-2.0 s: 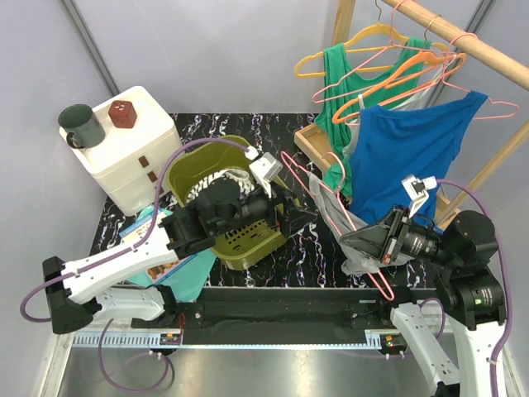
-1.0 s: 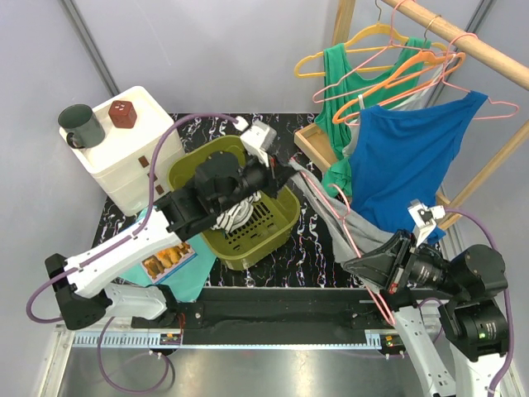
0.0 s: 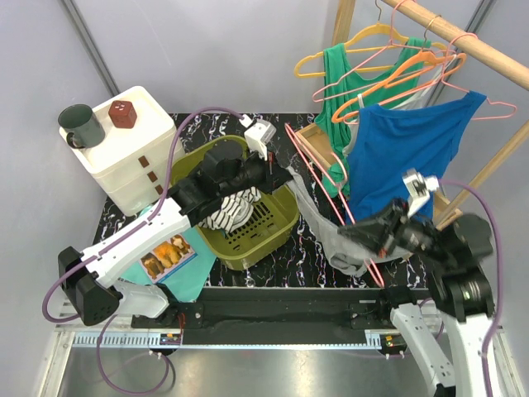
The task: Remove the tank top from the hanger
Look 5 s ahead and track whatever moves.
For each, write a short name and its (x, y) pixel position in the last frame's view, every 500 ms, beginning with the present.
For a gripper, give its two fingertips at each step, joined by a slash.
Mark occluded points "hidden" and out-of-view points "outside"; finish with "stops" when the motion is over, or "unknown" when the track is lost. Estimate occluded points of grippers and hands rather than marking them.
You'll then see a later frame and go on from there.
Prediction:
grey tank top: (341, 235) (345, 233) (349, 240) (348, 242) (348, 245) (348, 246) (349, 248) (350, 250) stops
pink wire hanger: (334, 201) (320, 143) (300, 102) (358, 130) (427, 195) (463, 201) (485, 137) (492, 123) (494, 124) (490, 130) (487, 130)
robot's left gripper: (292, 174)/(292, 174) (302, 180)/(302, 180) (316, 189)/(316, 189) (324, 186)/(324, 186) (324, 197)/(324, 197) (328, 208)/(328, 208) (327, 212)/(327, 212) (327, 220)/(327, 220) (324, 222)/(324, 222) (323, 225)/(323, 225) (341, 237)/(341, 237)
robot's right gripper: (339, 228)/(339, 228) (321, 167)/(321, 167) (304, 136)/(304, 136) (351, 164)/(351, 164) (411, 223)/(411, 223) (441, 207)/(441, 207) (449, 142)/(449, 142) (461, 128)/(461, 128) (467, 131)/(467, 131) (452, 145)/(453, 148) (433, 165)/(456, 192)

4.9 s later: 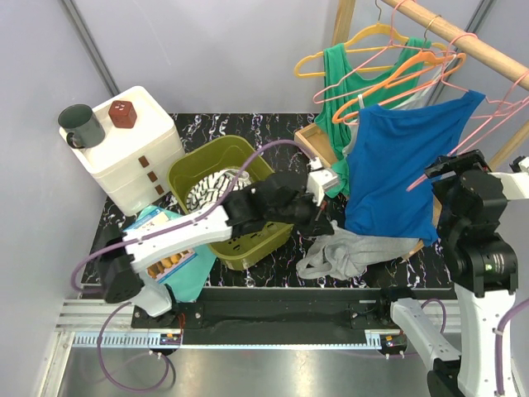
grey tank top: (350, 252) (354, 257) (355, 256) (356, 256) (344, 255) (312, 231) (263, 195) (223, 172) (226, 190) (240, 205) (240, 203)
robot's left gripper: (333, 231)/(333, 231) (342, 247)/(355, 264) (339, 239)/(356, 263) (353, 253)/(355, 256) (339, 253)/(340, 253) (314, 220)/(315, 220) (230, 162)/(231, 162) (197, 135)/(197, 135) (232, 178)/(236, 179) (221, 174)/(245, 180) (268, 238)/(277, 253)
robot's right gripper: (441, 158)/(457, 181) (414, 190)/(442, 212) (403, 205)/(430, 223) (402, 210)/(429, 227) (401, 214)/(427, 231) (405, 217)/(430, 233) (396, 217)/(420, 232) (393, 217)/(417, 231) (391, 218)/(415, 230) (390, 215)/(414, 227) (393, 180)/(418, 192)

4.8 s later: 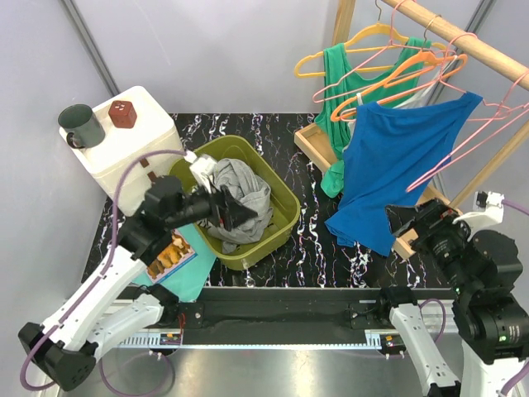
blue tank top: (393, 168) (393, 168) (393, 168) (393, 168) (393, 168) (393, 172) (396, 181) (387, 195) (364, 219) (346, 243) (342, 258)
pink wire hanger: (438, 99) (438, 99) (438, 99) (438, 99) (437, 100) (437, 105) (438, 116) (413, 143) (368, 193) (347, 239) (345, 254)
robot's left gripper: (241, 203)/(257, 212) (281, 257)/(287, 276) (277, 267)/(284, 286) (269, 266)/(279, 284) (267, 265)/(277, 283) (265, 266)/(276, 284) (264, 265)/(274, 284) (266, 264)/(276, 283) (273, 244)/(285, 267) (293, 208)/(312, 231) (315, 196)/(334, 219)
robot's right gripper: (388, 206)/(412, 219) (403, 144)/(429, 157) (392, 96)/(411, 112) (405, 81)/(416, 95) (402, 87)/(410, 97) (407, 92)/(408, 93) (419, 89)/(419, 90) (394, 137)/(394, 137) (351, 199)/(351, 199) (339, 258)/(339, 258) (340, 274)/(340, 273)

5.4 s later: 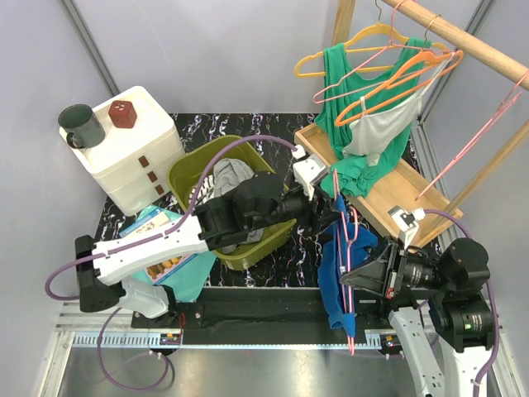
blue tank top: (343, 261) (339, 249) (335, 245) (333, 259) (323, 262) (319, 259) (316, 258) (315, 258) (314, 258) (316, 247) (320, 242)
pink wire hanger: (345, 258) (347, 270) (350, 267) (360, 221) (386, 189) (414, 125) (441, 100) (450, 102) (450, 111) (451, 105) (451, 114)
robot's left gripper: (328, 196)/(342, 212) (327, 178)/(327, 178) (325, 169)/(325, 169) (328, 209)/(328, 209) (325, 209)/(325, 209) (316, 202)/(316, 202) (302, 204)/(302, 204) (298, 204)/(298, 204) (296, 203)/(296, 203) (303, 182)/(303, 182) (321, 183)/(321, 183)
robot's right gripper: (340, 277)/(340, 277) (342, 291)/(342, 291) (348, 299)/(348, 299) (349, 240)/(349, 240) (364, 200)/(364, 200) (389, 128)/(389, 128) (410, 91)/(410, 91) (430, 85)/(430, 85) (421, 105)/(422, 110) (401, 116)/(416, 138) (388, 170)/(412, 179)

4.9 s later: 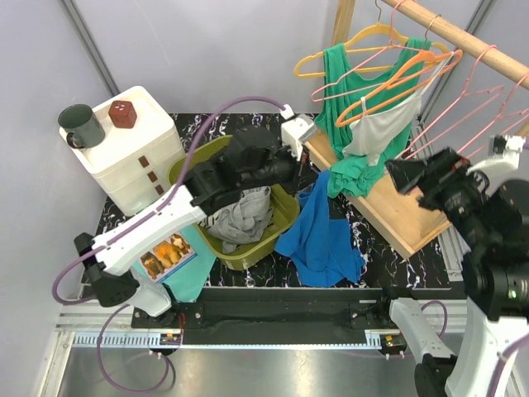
blue tank top: (320, 240) (321, 254) (321, 254) (324, 253) (325, 253) (318, 248) (313, 205) (253, 162) (236, 198) (231, 208) (231, 208)
robot's left gripper: (320, 177)/(320, 177) (308, 229)/(311, 231) (300, 232)/(319, 252) (316, 242)/(334, 266) (322, 247)/(337, 268) (326, 254)/(326, 255) (316, 197)/(318, 199) (245, 147)/(248, 147) (218, 192)/(241, 192) (228, 185)/(250, 192) (228, 224)/(238, 243)
robot's right gripper: (389, 160)/(413, 172) (382, 201)/(406, 204) (379, 215)/(401, 215) (381, 227)/(404, 224) (381, 230)/(407, 229) (381, 233)/(406, 232) (382, 268)/(408, 262) (382, 260)/(407, 256) (374, 250)/(397, 250) (354, 242)/(373, 247) (335, 237)/(346, 247)

